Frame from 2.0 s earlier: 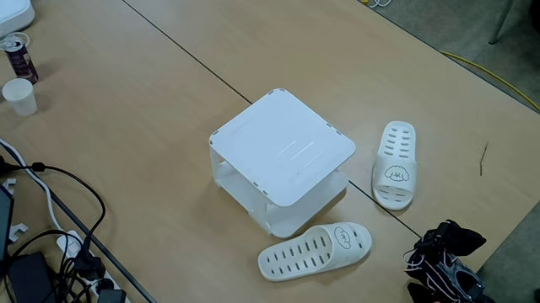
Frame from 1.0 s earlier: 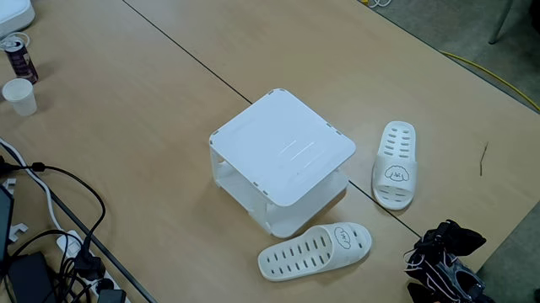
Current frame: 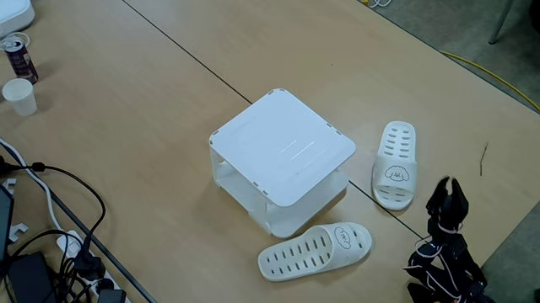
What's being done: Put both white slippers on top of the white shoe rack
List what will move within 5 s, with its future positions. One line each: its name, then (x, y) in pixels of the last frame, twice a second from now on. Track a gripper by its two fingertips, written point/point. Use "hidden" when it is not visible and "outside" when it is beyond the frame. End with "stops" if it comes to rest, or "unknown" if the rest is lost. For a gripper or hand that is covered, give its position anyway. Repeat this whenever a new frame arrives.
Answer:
white slipper with dog drawing: (316, 252) (316, 252) (316, 252) (316, 252) (316, 252) (316, 252) (316, 252) (316, 252) (313, 254) (299, 263) (289, 270)
gripper: (450, 174)/(449, 174) (416, 117)/(415, 117) (383, 171)/(383, 172) (369, 203)/(369, 203) (363, 184)/(363, 184) (370, 173)/(370, 173) (355, 199)/(355, 199) (341, 223)/(341, 223) (351, 218)/(351, 218) (327, 237)/(327, 238) (318, 253)/(323, 262)

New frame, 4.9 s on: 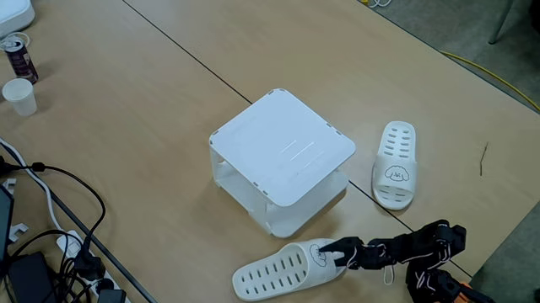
white slipper with dog drawing: (291, 269) (278, 270) (272, 272) (265, 271) (241, 271) (239, 214) (253, 158) (269, 141) (269, 152) (265, 155) (264, 158)
gripper: (319, 251)/(324, 260) (306, 250)/(310, 260) (301, 256)/(307, 265) (293, 253)/(295, 258) (272, 255)/(272, 256) (270, 199)/(270, 200) (293, 144)/(293, 145) (303, 139)/(302, 141) (301, 143)/(300, 153) (287, 161)/(286, 171) (281, 170)/(281, 180)

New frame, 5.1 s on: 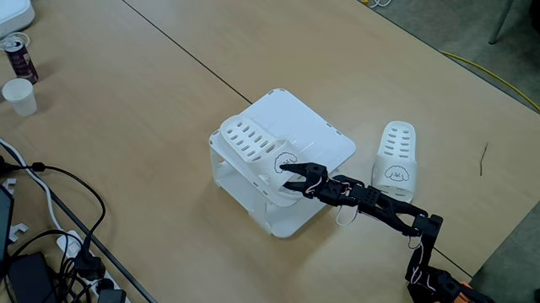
white slipper with dog drawing: (395, 166) (395, 166) (395, 166) (395, 166) (395, 166) (395, 166) (395, 166) (395, 166) (397, 163) (401, 136) (379, 106)
gripper: (281, 169)/(281, 180) (294, 175)/(294, 185) (357, 147)/(355, 158) (387, 167)/(384, 178) (393, 172)/(389, 182) (398, 173)/(394, 183) (399, 181)/(395, 191) (396, 175)/(392, 185) (395, 169)/(393, 173) (403, 141)/(402, 142) (387, 109)/(386, 110)

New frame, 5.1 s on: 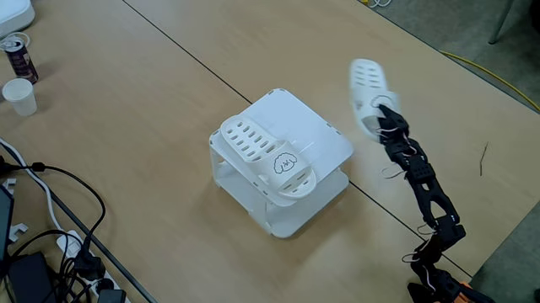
white slipper with dog drawing: (374, 100) (337, 115) (307, 128) (309, 135) (312, 134) (315, 133) (318, 132) (321, 132) stops
gripper: (377, 108)/(377, 109) (334, 125)/(334, 126) (323, 133)/(323, 134) (321, 134)/(319, 143) (329, 132)/(327, 142) (336, 130)/(334, 140) (337, 139)/(335, 148) (360, 125)/(356, 134) (353, 132)/(350, 142) (352, 133)/(350, 142) (358, 134)/(355, 143)

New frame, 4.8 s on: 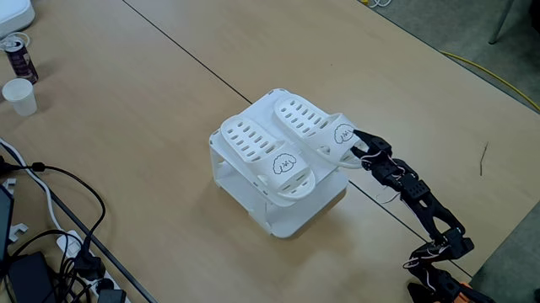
white slipper with dog drawing: (323, 132) (323, 132) (323, 132) (322, 132) (317, 136) (312, 139) (312, 139) (312, 139) (314, 136) stops
gripper: (353, 132)/(350, 142) (374, 130)/(370, 140) (389, 115)/(388, 115) (360, 110)/(360, 110) (334, 120)/(334, 120) (347, 112)/(347, 113) (328, 144)/(328, 145) (313, 194)/(313, 194) (325, 180)/(325, 181) (331, 176)/(331, 177) (350, 173)/(350, 173)

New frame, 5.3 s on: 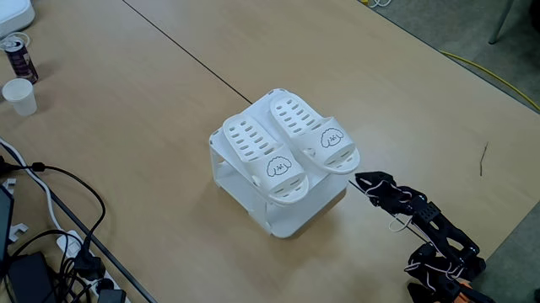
white slipper with dog drawing: (315, 134) (310, 129) (309, 127) stops
gripper: (355, 175)/(355, 175) (349, 166)/(349, 166) (347, 162)/(347, 163) (347, 169)/(348, 169) (346, 163)/(346, 163) (342, 171)/(342, 171) (313, 196)/(313, 197) (285, 220)/(285, 221) (280, 214)/(280, 214) (283, 204)/(284, 204) (287, 193)/(288, 194)

